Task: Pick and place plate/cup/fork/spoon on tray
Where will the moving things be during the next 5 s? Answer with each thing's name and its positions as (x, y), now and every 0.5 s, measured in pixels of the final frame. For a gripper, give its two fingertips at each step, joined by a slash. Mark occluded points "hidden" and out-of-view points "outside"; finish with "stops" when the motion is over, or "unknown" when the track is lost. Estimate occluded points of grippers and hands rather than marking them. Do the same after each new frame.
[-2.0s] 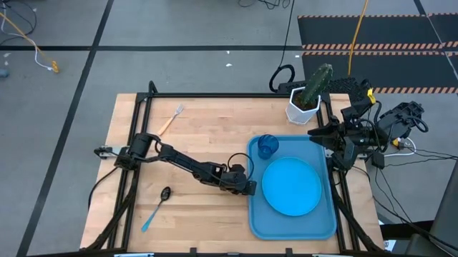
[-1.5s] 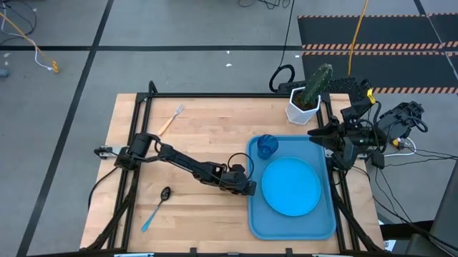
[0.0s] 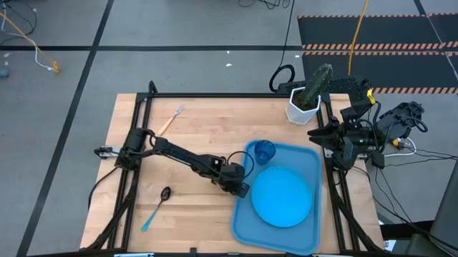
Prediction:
blue rectangular tray: (277, 196) (263, 192) (255, 190) (248, 187) (236, 185) (230, 181) (226, 178) (229, 174) stops
round blue plate: (281, 196) (265, 192) (255, 190) (247, 188) (233, 186) (226, 181) (222, 178) (224, 175) stops
translucent blue cup: (264, 152) (258, 146) (257, 143) (258, 143) (255, 145) (253, 143) (255, 146) (262, 146) stops
robot's left gripper: (235, 191)/(237, 192) (221, 177)/(224, 179) (219, 168)/(221, 170) (216, 158)/(218, 160) (211, 152)/(211, 155) (209, 144)/(210, 146) (213, 139)/(213, 142) (219, 134)/(218, 137) (220, 134)/(220, 136) (219, 131)/(219, 138) (215, 126)/(217, 134)
robot's right gripper: (309, 139)/(308, 134) (309, 139)/(308, 134) (309, 139)/(308, 135) (307, 134)/(307, 129) (298, 138)/(299, 135) (293, 142)/(292, 140) (294, 138)/(293, 137) (294, 137)/(294, 136) (292, 138)/(292, 137) stops

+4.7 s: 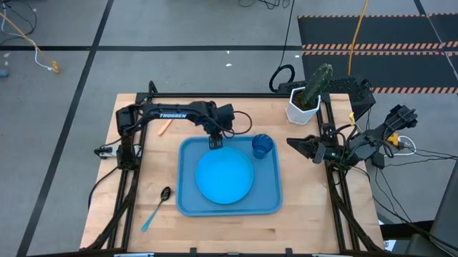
robot's left gripper: (217, 131)/(218, 138) (216, 121)/(219, 128) (229, 108)/(232, 114) (233, 102)/(235, 109) (218, 102)/(219, 110) (194, 119)/(197, 126) (186, 134)/(189, 141) (179, 147)/(182, 154) (187, 157)/(190, 164) (187, 158)/(188, 166) (191, 168)/(191, 175)
robot's right gripper: (290, 141)/(289, 140) (294, 135)/(292, 135) (305, 112)/(302, 110) (297, 110)/(297, 106) (278, 115)/(282, 108) (263, 136)/(268, 130) (268, 142)/(273, 136) (263, 147)/(268, 141) stops

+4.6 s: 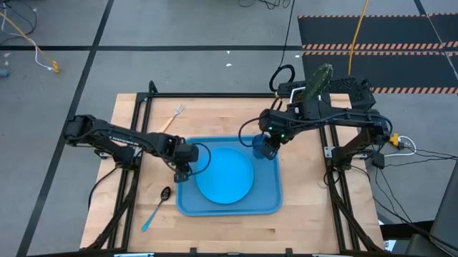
round blue plate: (224, 175) (224, 175) (231, 175) stops
robot's left gripper: (188, 160)/(188, 168) (190, 170)/(190, 178) (201, 168)/(201, 176) (196, 166)/(196, 174) (197, 164)/(198, 172) (196, 165)/(197, 173) (195, 165)/(196, 173) (195, 166)/(196, 174) (195, 166)/(196, 174) (195, 166)/(196, 174) (197, 162)/(198, 170)
robot's right gripper: (265, 146)/(270, 140) (262, 145)/(266, 139) (262, 146)/(266, 140) (262, 146)/(266, 140) (263, 146)/(269, 141) (256, 145)/(261, 141) (257, 145)/(262, 142) (259, 144)/(265, 142) (260, 140)/(266, 138) (260, 140)/(267, 137) (262, 133)/(268, 131)

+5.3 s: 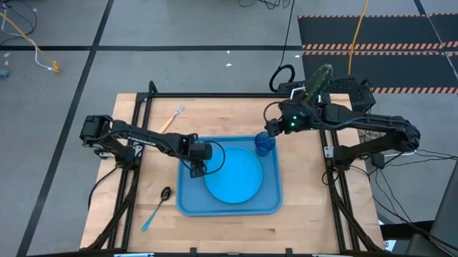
robot's left gripper: (201, 153)/(202, 161) (204, 158)/(204, 166) (206, 165)/(205, 173) (201, 166)/(201, 174) (209, 154)/(209, 162) (209, 163)/(207, 171) (196, 155)/(196, 163) (166, 168)/(170, 175) (155, 189)/(161, 195) (155, 199)/(162, 205) (157, 202)/(164, 208)
robot's right gripper: (264, 127)/(270, 126) (265, 126)/(271, 125) (265, 126)/(271, 125) (265, 126)/(271, 124) (266, 126)/(271, 125) (266, 126)/(271, 125) (266, 126)/(271, 125) (266, 127)/(271, 125) (265, 133)/(270, 130) (265, 136)/(269, 133) (265, 140)/(269, 137)

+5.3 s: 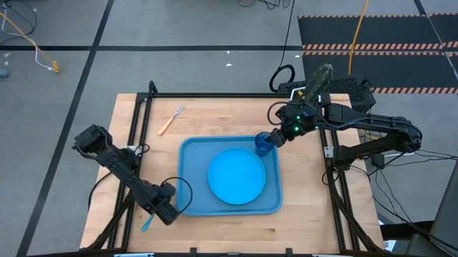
spoon with blue handle: (157, 208) (157, 210) (159, 211) (167, 199) (176, 186) (186, 178) (196, 173) (198, 170) (198, 176) (201, 175) (201, 172)
robot's left gripper: (158, 206)/(164, 211) (157, 206)/(162, 210) (158, 207)/(158, 207) (154, 201)/(154, 201) (173, 186)/(173, 186) (192, 167)/(192, 167) (199, 168)/(199, 168) (196, 167)/(197, 167) (201, 176)/(201, 176) (199, 171)/(199, 171) (201, 170)/(202, 170)
robot's right gripper: (265, 140)/(269, 137) (265, 139)/(269, 137) (265, 139)/(269, 137) (264, 139)/(268, 136) (269, 139)/(271, 135) (277, 129)/(280, 126) (277, 131)/(278, 128) (289, 136)/(288, 133) (292, 133)/(291, 129) stops

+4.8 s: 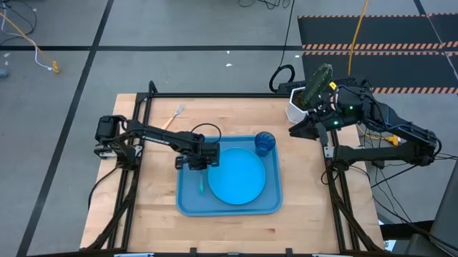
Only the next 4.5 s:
robot's left gripper: (200, 169)/(201, 169) (201, 171)/(202, 171) (199, 171)/(200, 171) (197, 171)/(202, 171) (197, 171)/(203, 171) (194, 161)/(201, 161) (165, 132)/(171, 134) (161, 115)/(167, 118) (165, 119)/(170, 122) (169, 117)/(174, 120)
robot's right gripper: (291, 133)/(290, 130) (291, 133)/(290, 130) (291, 133)/(290, 130) (291, 133)/(290, 130) (291, 134)/(290, 130) (291, 134)/(290, 131) (285, 132)/(285, 129) (281, 123)/(282, 121) stops

